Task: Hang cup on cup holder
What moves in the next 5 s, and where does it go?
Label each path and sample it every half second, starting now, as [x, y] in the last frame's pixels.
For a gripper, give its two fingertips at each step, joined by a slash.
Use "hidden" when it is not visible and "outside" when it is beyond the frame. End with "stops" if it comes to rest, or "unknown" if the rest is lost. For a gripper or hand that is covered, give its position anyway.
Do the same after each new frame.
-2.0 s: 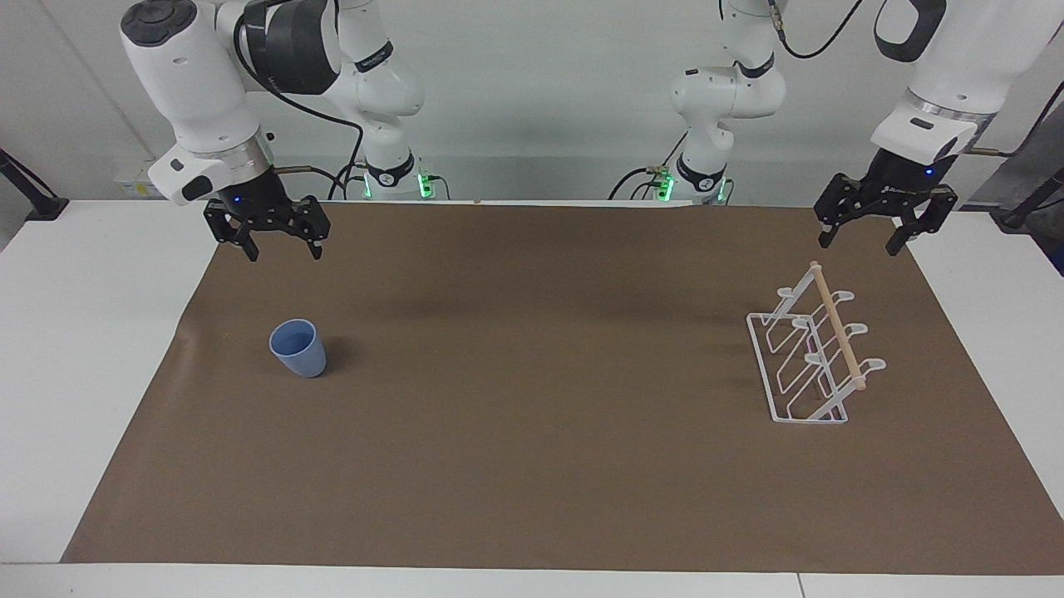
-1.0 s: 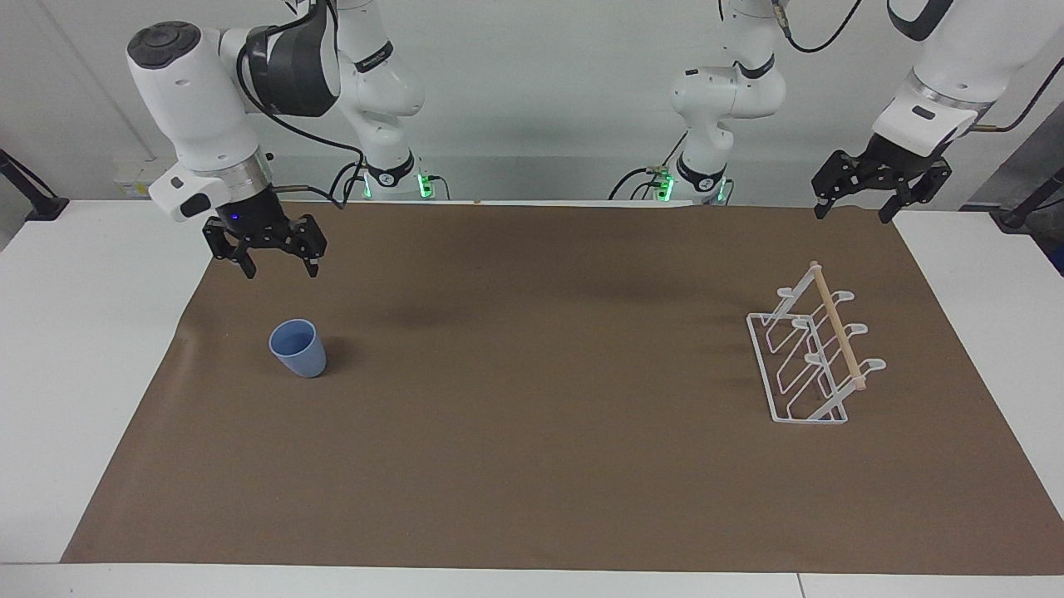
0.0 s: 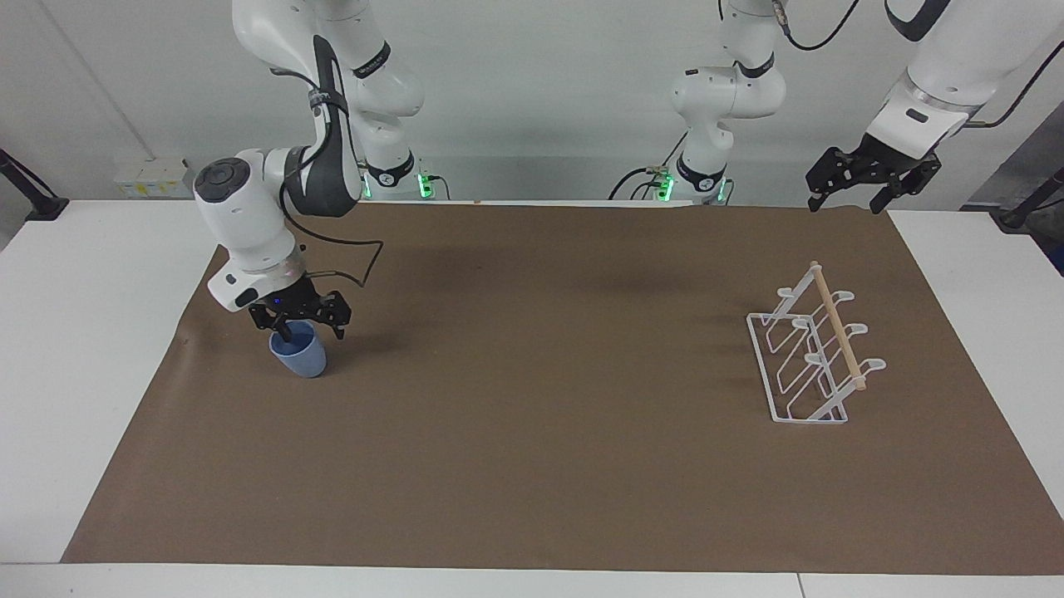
blue plastic cup: [298, 347] [298, 347] [298, 349] [294, 344] [293, 338] [383, 284] [465, 246] [514, 224] [571, 205] [598, 170] [601, 162]
robot's left gripper: [814, 204]/[871, 205] [813, 204]/[870, 205] [813, 204]/[870, 205] [813, 204]/[870, 205] [813, 204]/[870, 205] [789, 201]/[848, 207] [768, 190]/[822, 215] [761, 190]/[803, 229] [726, 191]/[757, 233] [680, 183]/[703, 225] [631, 156]/[644, 200]
robot's right gripper: [290, 337]/[339, 335] [300, 346]/[347, 343] [319, 349]/[329, 348] [317, 343]/[320, 342] [333, 323]/[335, 323] [406, 272]/[409, 271] [500, 224]/[502, 222] [572, 195]/[574, 193] [612, 177]/[614, 176] [618, 155]/[621, 154] [619, 152]/[621, 151]

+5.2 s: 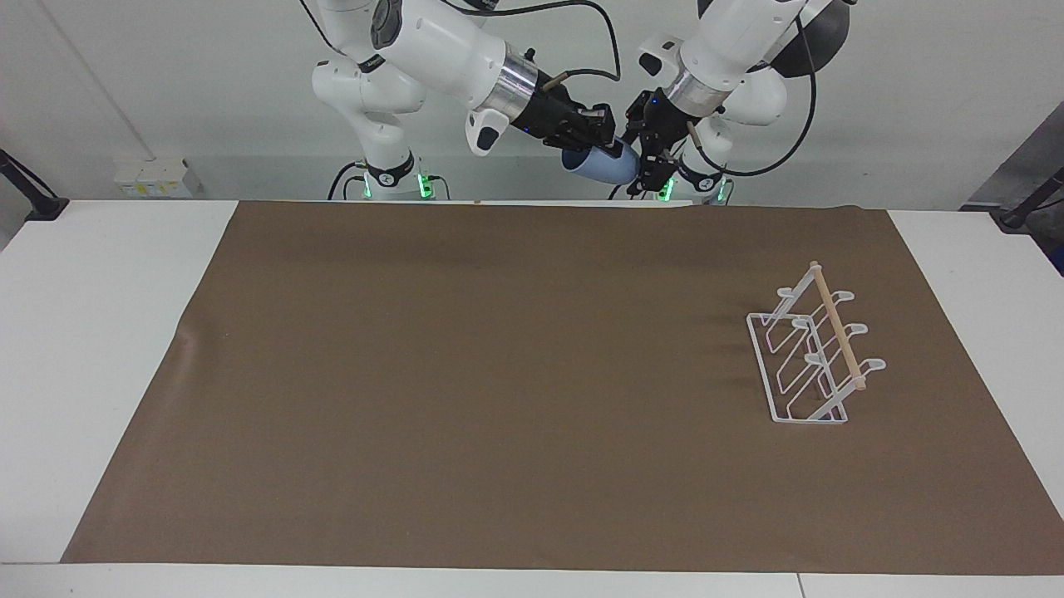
robot's left gripper: [621, 146]/[631, 189] [616, 137]/[627, 182] [619, 131]/[632, 175] [635, 130]/[652, 174] [634, 144]/[655, 186] [625, 142]/[647, 184] [607, 138]/[629, 180] [608, 139]/[629, 180] [608, 139]/[630, 181] [608, 141]/[631, 182] [606, 155]/[631, 197]

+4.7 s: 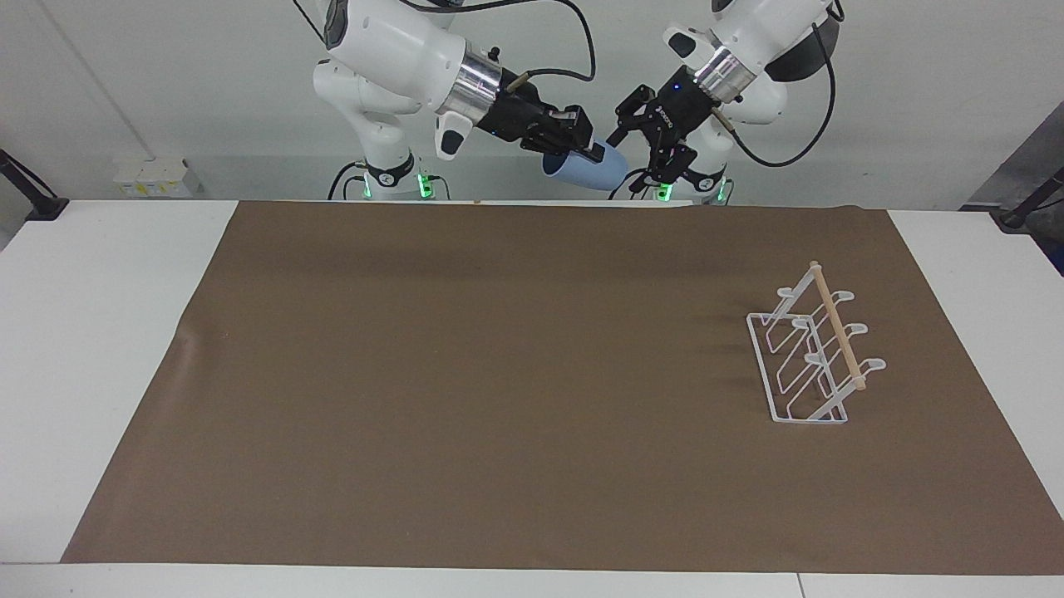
blue plastic cup: [585, 164] [585, 164] [584, 163] [579, 160] [576, 154] [574, 151] [573, 149] [572, 148] [567, 143] [562, 140] [559, 136]
robot's left gripper: [608, 147]/[632, 188] [604, 155]/[630, 197] [593, 149]/[616, 192] [585, 146]/[606, 189] [573, 140]/[596, 184] [569, 138]/[592, 182] [567, 145]/[585, 180] [567, 144]/[585, 179] [563, 140]/[578, 174] [555, 133]/[569, 167] [555, 133]/[569, 166]
robot's right gripper: [600, 156]/[602, 156] [600, 156]/[602, 156] [600, 157]/[602, 156] [596, 154]/[599, 153] [595, 148]/[598, 147] [594, 146]/[596, 145] [593, 144]/[595, 143] [593, 143]/[595, 142] [588, 146]/[601, 143] [574, 145]/[614, 131] [574, 145]/[614, 131]

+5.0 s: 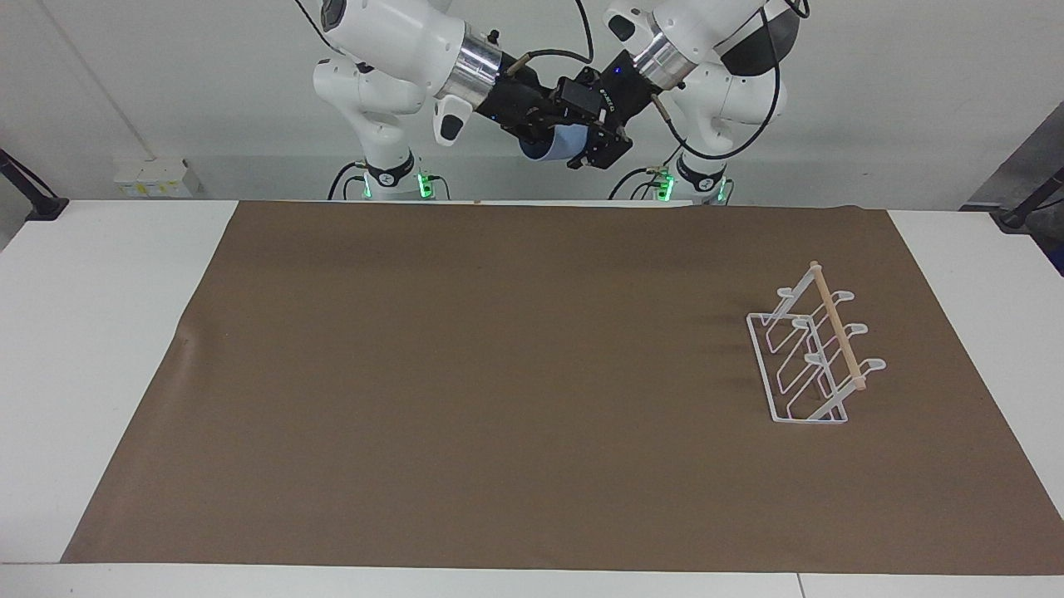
blue plastic cup: [559, 136] [559, 136] [559, 136] [563, 138] [588, 136] [632, 145] [692, 176] [746, 208] [791, 235] [829, 253] [830, 307]
robot's left gripper: [555, 133]/[569, 166] [555, 133]/[569, 166] [556, 133]/[570, 166] [564, 135]/[577, 168] [592, 134]/[600, 168] [634, 141]/[643, 174] [700, 170]/[714, 199] [762, 194]/[780, 221] [844, 213]/[865, 241] [865, 212]/[888, 241] [862, 283]/[873, 316]
robot's right gripper: [574, 145]/[614, 131] [574, 145]/[614, 131] [574, 145]/[615, 131] [575, 145]/[615, 132] [575, 150]/[614, 136] [574, 155]/[614, 139] [565, 168]/[607, 145] [519, 222]/[570, 195] [416, 269]/[474, 257] [317, 288]/[374, 286] [311, 289]/[367, 289]

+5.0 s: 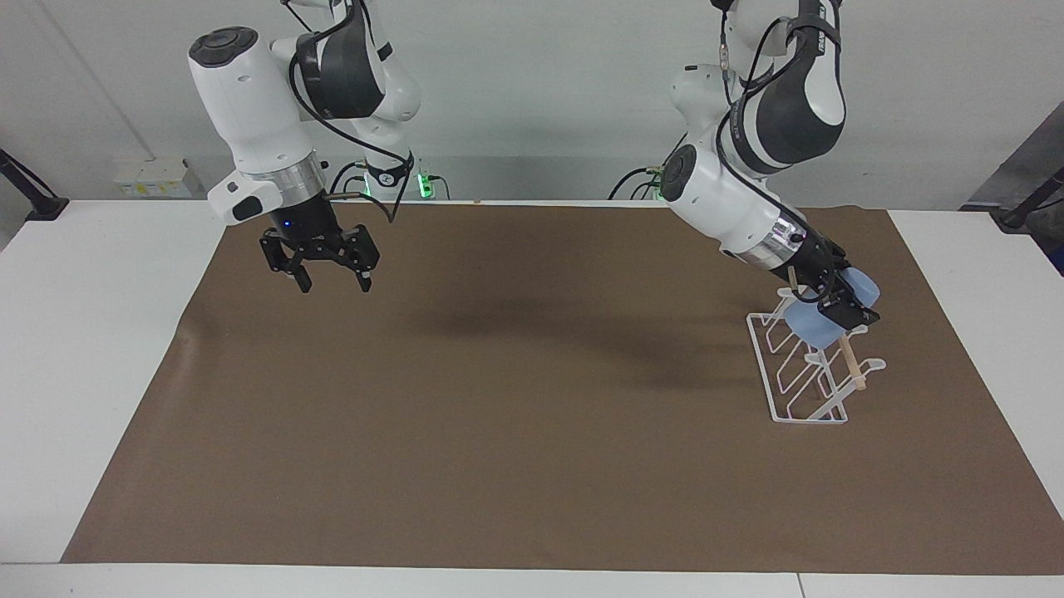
blue plastic cup: [830, 309] [840, 330] [835, 340] [832, 338] [803, 370] [790, 372] stops
robot's left gripper: [862, 284]/[873, 318] [871, 308]/[879, 342] [864, 317]/[871, 351] [863, 317]/[868, 350] [862, 308]/[868, 352] [863, 305]/[870, 349] [840, 271]/[869, 309] [810, 237]/[862, 261] [774, 214]/[831, 228] [793, 212]/[852, 221] [807, 197]/[867, 206]
robot's right gripper: [311, 289]/[367, 288] [304, 289]/[360, 289] [233, 287]/[288, 285] [257, 285]/[312, 281] [265, 256]/[322, 252] [252, 237]/[309, 233] [243, 231]/[299, 228] [231, 221]/[289, 221] stops

